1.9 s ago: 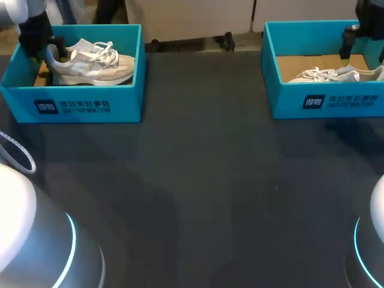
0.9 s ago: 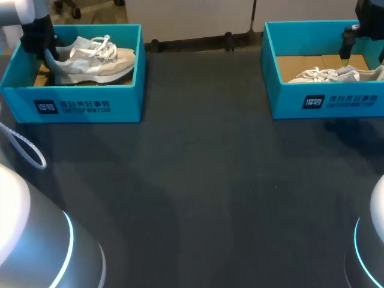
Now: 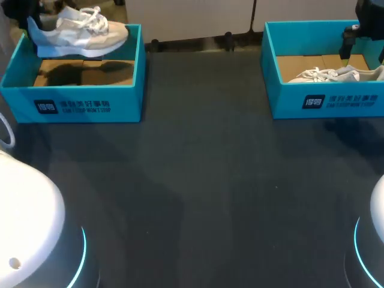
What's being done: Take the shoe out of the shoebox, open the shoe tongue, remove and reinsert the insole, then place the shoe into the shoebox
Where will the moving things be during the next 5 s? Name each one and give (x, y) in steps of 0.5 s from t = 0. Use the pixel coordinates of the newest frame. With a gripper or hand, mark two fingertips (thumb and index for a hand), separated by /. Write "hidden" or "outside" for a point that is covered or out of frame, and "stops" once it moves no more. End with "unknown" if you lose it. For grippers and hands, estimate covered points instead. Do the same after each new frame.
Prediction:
beige and white sneaker: (78, 37) (63, 12) (59, 2) (55, 1) (62, 6) (79, 19) (102, 35) (138, 58) (168, 81) (167, 81) (178, 91)
hand on the left: outside outside outside outside outside outside outside (134, 22)/(129, 29) (160, 39)/(153, 46) (196, 22)/(193, 26) (193, 32)/(188, 37)
robot's left gripper: (35, 37)/(29, 36) (14, 8)/(8, 7) outside (6, 1)/outside (12, 9)/(5, 8) (22, 22)/(15, 21) (52, 40)/(45, 39) (86, 66)/(79, 65) (111, 87)/(104, 86) (111, 88)/(103, 86) (118, 97)/(110, 96)

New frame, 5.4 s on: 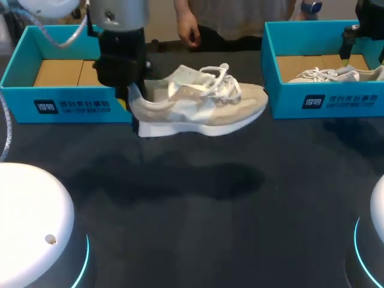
beige and white sneaker: (196, 105) (217, 133) (220, 149) (217, 160) (215, 165) stops
hand on the left: (199, 42)/(194, 47) (187, 29)/(183, 36) outside (186, 25)/(181, 30) (197, 27)/(192, 33) outside outside outside outside (207, 2)/(202, 6) (200, 9)/(196, 16)
robot's left gripper: (137, 110)/(129, 109) (158, 132)/(151, 131) (164, 147)/(158, 146) (164, 157)/(158, 156) (164, 163)/(158, 162) (167, 166)/(155, 163) (179, 156)/(148, 153) (169, 133)/(136, 139) (148, 127)/(117, 145) (142, 124)/(117, 150) (132, 126)/(111, 155)

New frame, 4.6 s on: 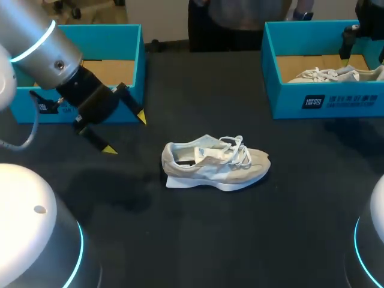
hand on the left: (207, 2)/(202, 6) (198, 11)/(195, 18) (192, 19)/(189, 28) stops
robot's left gripper: (142, 124)/(117, 151) (130, 122)/(111, 151) (123, 117)/(117, 144) (121, 122)/(123, 149) (123, 128)/(125, 155) (136, 140)/(138, 165) (140, 143)/(141, 169) (158, 149)/(158, 173) (171, 150)/(170, 174) (176, 155)/(176, 180) (180, 158)/(180, 182)

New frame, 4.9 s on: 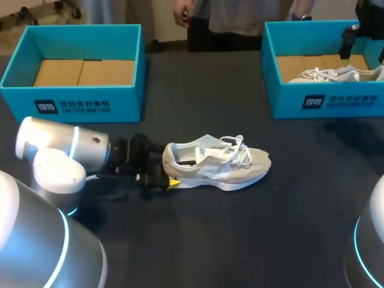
hand on the left: (191, 17)/(188, 27) (191, 18)/(188, 28) (190, 18)/(188, 28) (190, 17)/(188, 26) (220, 7)/(217, 13) outside outside outside outside outside outside
robot's right gripper: (346, 66)/(379, 62) (346, 66)/(379, 62) (346, 66)/(379, 62) (346, 66)/(379, 62) (344, 63)/(377, 62) (311, 62)/(344, 63) (271, 73)/(305, 77) (237, 83)/(272, 83) (195, 106)/(231, 101) (190, 109)/(225, 103) (193, 111)/(229, 106)

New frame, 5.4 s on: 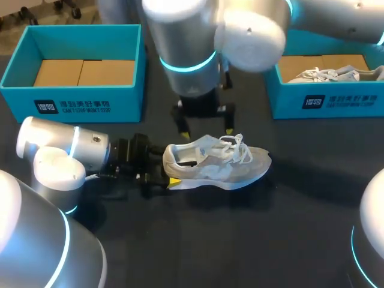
robot's right gripper: (191, 137)/(225, 134) (186, 155)/(218, 152) (196, 162)/(225, 157) (202, 158)/(229, 152) (215, 147)/(223, 145) (234, 141)/(235, 141) (251, 143)/(252, 143) (264, 152)/(265, 152) (263, 154)/(284, 155) (261, 149)/(291, 150) (243, 136)/(275, 136)

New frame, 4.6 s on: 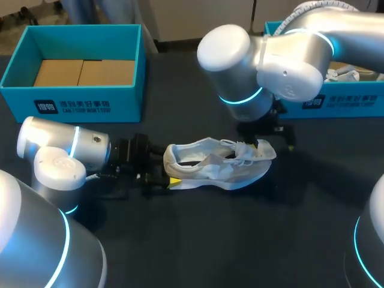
robot's right gripper: (259, 147)/(289, 148) (237, 134)/(269, 132) (213, 125)/(245, 110) (197, 124)/(222, 101) (194, 122)/(217, 98) (190, 132)/(197, 108) (188, 121)/(188, 119) (197, 142)/(197, 142) (200, 150)/(200, 150) (205, 161)/(205, 161) (204, 162)/(204, 162)

